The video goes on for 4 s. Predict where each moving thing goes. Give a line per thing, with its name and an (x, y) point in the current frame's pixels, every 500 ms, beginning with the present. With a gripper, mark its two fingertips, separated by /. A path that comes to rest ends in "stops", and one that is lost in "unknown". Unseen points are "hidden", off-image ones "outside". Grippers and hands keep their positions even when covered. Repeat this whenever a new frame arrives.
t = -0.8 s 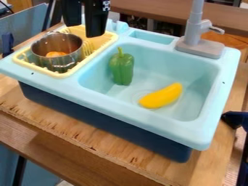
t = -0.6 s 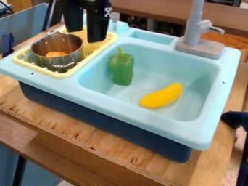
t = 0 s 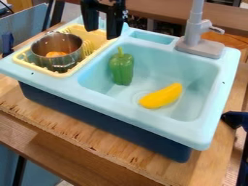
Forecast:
green bell pepper: (122, 68) (122, 68) (122, 69) (124, 68) (130, 63) (142, 70) (151, 77) (146, 75) (144, 84)
yellow banana: (162, 97) (162, 97) (162, 97) (162, 97) (162, 97) (165, 98) (176, 100) (190, 103) (190, 103)
black robot gripper: (91, 30)/(113, 38) (114, 40)/(133, 49) (116, 44)/(127, 49) (119, 46)/(124, 48) (126, 39)/(130, 40) (140, 45)/(144, 47) (149, 52)/(154, 54) (145, 51)/(150, 53) (144, 60)/(149, 62)

